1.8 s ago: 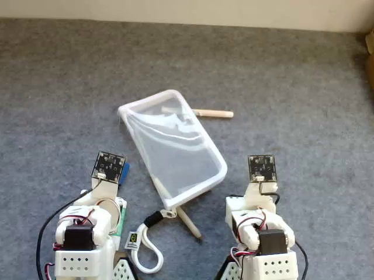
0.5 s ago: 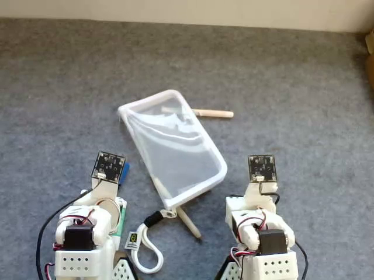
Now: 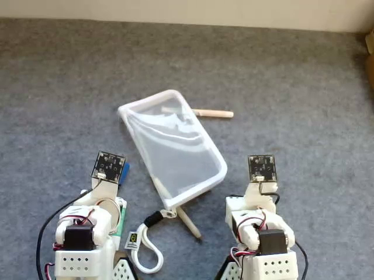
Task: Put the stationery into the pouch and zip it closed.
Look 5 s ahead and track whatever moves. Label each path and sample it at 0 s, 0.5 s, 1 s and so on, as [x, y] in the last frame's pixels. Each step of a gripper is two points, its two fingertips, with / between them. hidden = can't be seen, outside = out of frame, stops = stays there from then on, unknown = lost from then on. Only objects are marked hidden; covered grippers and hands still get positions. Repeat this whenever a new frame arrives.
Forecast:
translucent zipper pouch: [172, 148] [172, 148] [172, 148] [172, 148] [172, 148] [172, 148] [165, 144] [159, 140] [156, 137] [153, 134] [153, 134]
right gripper: [250, 199]/[243, 199] [250, 199]/[243, 199] [253, 193]/[242, 192] [264, 182]/[243, 178] [261, 179]/[238, 177] [229, 183]/[206, 184] [202, 184]/[182, 185] [189, 185]/[170, 187] [180, 190]/[159, 192] [170, 195]/[147, 197] [159, 208]/[137, 213]

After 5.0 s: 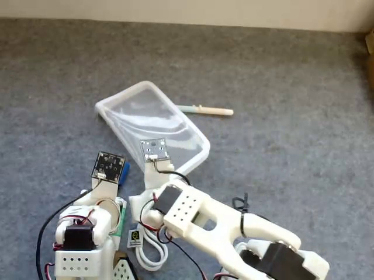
translucent zipper pouch: [153, 134] [151, 134] [149, 135] [149, 136] [149, 133] [150, 131] [149, 129] [148, 125] [147, 122] stops
left gripper: [109, 198]/[115, 199] [109, 198]/[115, 199] [109, 198]/[115, 199] [109, 198]/[115, 199] [109, 198]/[115, 199] [108, 197]/[115, 199] [106, 193]/[120, 194] [103, 184]/[132, 185] [99, 176]/[144, 176] [103, 170]/[147, 177] [103, 163]/[148, 169]
right gripper: [159, 208]/[137, 213] [154, 210]/[146, 212] [160, 204]/[153, 206] [166, 197]/[160, 199] [169, 188]/[162, 190] [169, 186]/[163, 188] [167, 182]/[161, 185] [164, 176]/[158, 180] [161, 170]/[155, 174] [161, 169]/[154, 173] [163, 171]/[157, 176]

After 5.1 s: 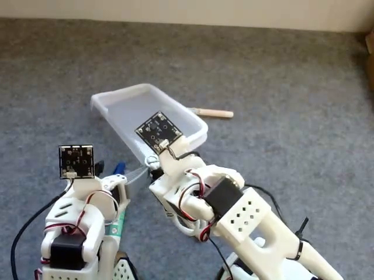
translucent zipper pouch: [148, 123] [149, 121] [148, 118] [141, 117] [133, 119] [131, 120] [131, 120] [132, 118] [133, 116] stops
left gripper: [102, 162]/[148, 167] [106, 161]/[150, 166] [105, 160]/[148, 163] [93, 162]/[124, 161] [75, 167]/[88, 161] [52, 172]/[80, 156] [47, 173]/[80, 154] [54, 173]/[89, 158] [63, 172]/[100, 162] [71, 171]/[111, 166] [75, 167]/[117, 162]
right gripper: [164, 171]/[157, 176] [165, 174]/[159, 179] [166, 176]/[160, 180] [171, 172]/[162, 180] [181, 167]/[166, 181] [157, 175]/[143, 189] [141, 174]/[132, 184] [141, 169]/[133, 177] [142, 164]/[136, 171] [144, 159]/[138, 164] [145, 158]/[139, 163]

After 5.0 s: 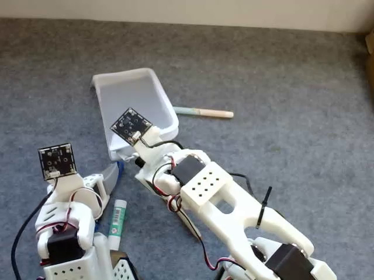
translucent zipper pouch: [134, 113] [135, 112] [138, 114] [141, 116] [140, 116] [142, 116] [145, 117] [143, 117] [139, 117] [138, 117] [142, 125]
left gripper: [75, 167]/[117, 162] [75, 160]/[113, 151] [87, 162]/[120, 155] [93, 164]/[124, 163] [98, 167]/[129, 170] [101, 163]/[121, 164] [103, 159]/[112, 158] [102, 156]/[107, 155] [98, 154]/[103, 154] [93, 156]/[107, 154] [92, 160]/[110, 156]
right gripper: [145, 158]/[139, 163] [145, 165]/[139, 170] [148, 169]/[142, 174] [148, 165]/[142, 170] [147, 162]/[141, 167] [150, 166]/[144, 171] [154, 169]/[148, 174] [165, 165]/[159, 170] [181, 156]/[175, 161] [188, 155]/[182, 160] [183, 166]/[177, 172]

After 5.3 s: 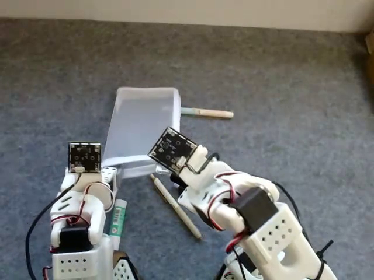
translucent zipper pouch: [143, 132] [137, 136] [110, 139] [78, 139] [64, 141] stops
left gripper: [98, 159]/[103, 159] [101, 162]/[106, 162] [76, 163]/[81, 162] [51, 170]/[56, 167] [41, 173]/[46, 170] stops
right gripper: [181, 174]/[175, 180] [182, 168]/[176, 175] [203, 148]/[189, 159] [199, 156]/[183, 167] [188, 171]/[174, 183] [189, 177]/[175, 188] [190, 182]/[177, 193] [191, 183]/[179, 195] [191, 183]/[182, 195] [192, 184]/[183, 195] [191, 185]/[185, 195]

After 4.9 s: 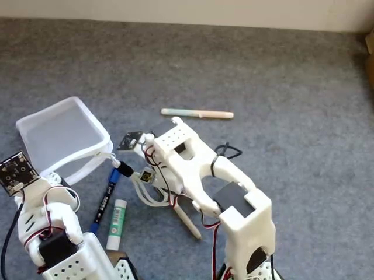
translucent zipper pouch: [64, 141] [64, 141] [65, 141] [72, 141] [89, 138] [109, 132] [117, 128] [130, 132] [133, 126] [129, 125] [123, 117]
purple and white eraser: hidden hidden [186, 182] hidden [183, 142] [183, 139] [183, 138] [184, 139] [183, 138] [181, 130] [169, 94]
left gripper: [41, 173]/[46, 170] [41, 173]/[46, 170] [41, 172]/[46, 169] [45, 170]/[50, 168] [54, 164]/[59, 162] [64, 151]/[71, 151] [68, 144]/[75, 145] [81, 134]/[88, 135] [84, 120]/[90, 120] [82, 121]/[89, 120] [80, 122]/[86, 121]
right gripper: [191, 185]/[185, 195] [192, 185]/[186, 195] [184, 171]/[177, 180] [179, 151]/[172, 159] [182, 135]/[173, 142] [182, 132]/[172, 139] [182, 131]/[173, 138] [183, 132]/[174, 139] [182, 131]/[173, 138] [179, 123]/[169, 130] [169, 85]/[156, 92]

